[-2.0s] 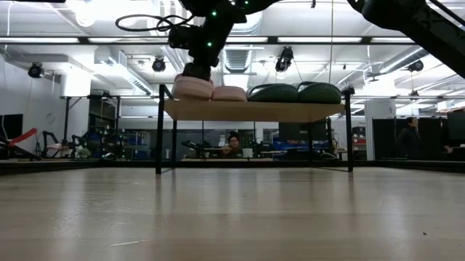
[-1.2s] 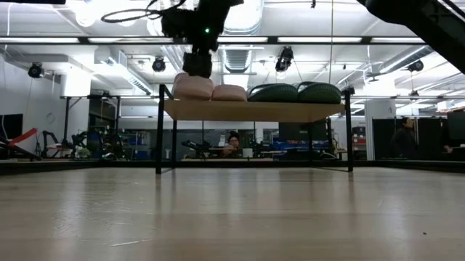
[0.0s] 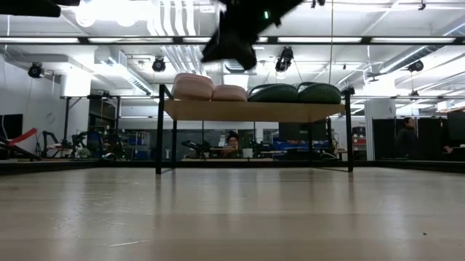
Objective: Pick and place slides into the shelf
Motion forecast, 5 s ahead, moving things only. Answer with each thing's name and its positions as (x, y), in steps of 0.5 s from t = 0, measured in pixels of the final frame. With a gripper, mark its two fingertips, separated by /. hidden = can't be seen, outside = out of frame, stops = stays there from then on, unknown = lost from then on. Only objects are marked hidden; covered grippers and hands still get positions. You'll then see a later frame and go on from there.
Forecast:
pink slide sandal: (193, 87) (193, 87) (193, 87) (193, 87) (193, 82) (193, 73) (192, 76) (191, 76) (192, 75) (193, 86) (193, 86)
robot's right gripper: (199, 57)/(200, 49) (202, 84)/(203, 68) (200, 89)/(200, 75) (203, 91)/(204, 79) (203, 77)/(203, 76) (205, 53)/(205, 52) (208, 51)/(208, 50) (201, 70)/(201, 70) (204, 49)/(204, 49) (203, 41)/(203, 41) (198, 62)/(198, 60)

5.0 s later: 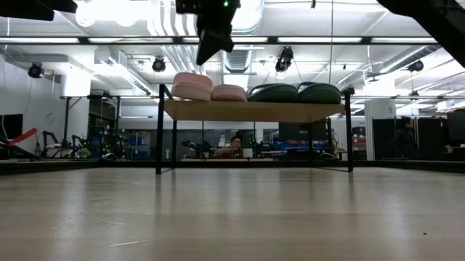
robot's right gripper: (198, 62)/(198, 60) (185, 59)/(184, 49) (190, 76)/(189, 67) (193, 72)/(193, 71) (201, 73)/(201, 73) (198, 85)/(198, 85) (203, 95)/(203, 95) (201, 91)/(200, 86) (195, 72)/(195, 68) (193, 61)/(193, 61) (193, 86)/(193, 86)

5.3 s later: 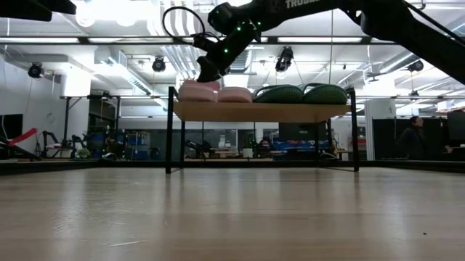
pink slide sandal: (198, 91) (200, 93) (204, 95) stops
robot's right gripper: (194, 90)/(194, 90) (199, 94)/(199, 94) (201, 102)/(201, 102) (202, 104)/(202, 104) (204, 110)/(204, 110) (202, 103)/(202, 103) (199, 92)/(202, 92) (204, 85)/(205, 85) (207, 99)/(207, 99) (210, 105)/(210, 105) (211, 112)/(211, 112)

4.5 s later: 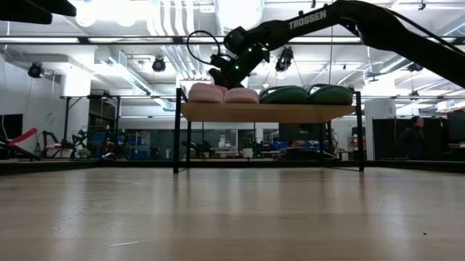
robot's left gripper: (75, 10)/(53, 14) (75, 10)/(54, 14) (75, 10)/(54, 15) (75, 10)/(54, 15) (75, 10)/(54, 15) (75, 10)/(54, 15) (75, 10)/(54, 15) (75, 11)/(54, 15) outside outside outside
robot's right gripper: (210, 105)/(210, 105) (211, 112)/(211, 112) (210, 103)/(211, 103) (206, 81)/(210, 81) (198, 75)/(198, 75) (195, 101)/(195, 101) (195, 101)/(196, 101) (197, 54)/(198, 55) outside outside outside

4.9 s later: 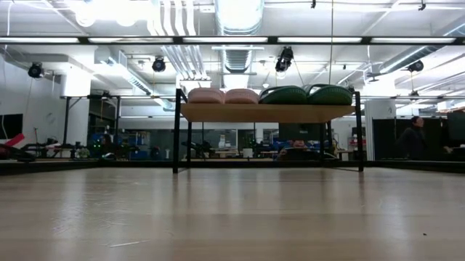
robot's left gripper: outside outside (122, 32)/(122, 32) (110, 59)/(110, 59) (110, 51)/(110, 51) (107, 59)/(107, 59) (101, 65)/(101, 65) (113, 69)/(113, 69) stops
robot's right gripper: outside outside (320, 2)/(320, 2) (337, 21)/(337, 21) (344, 49)/(344, 49) (359, 59)/(359, 59) (376, 62)/(376, 62) stops

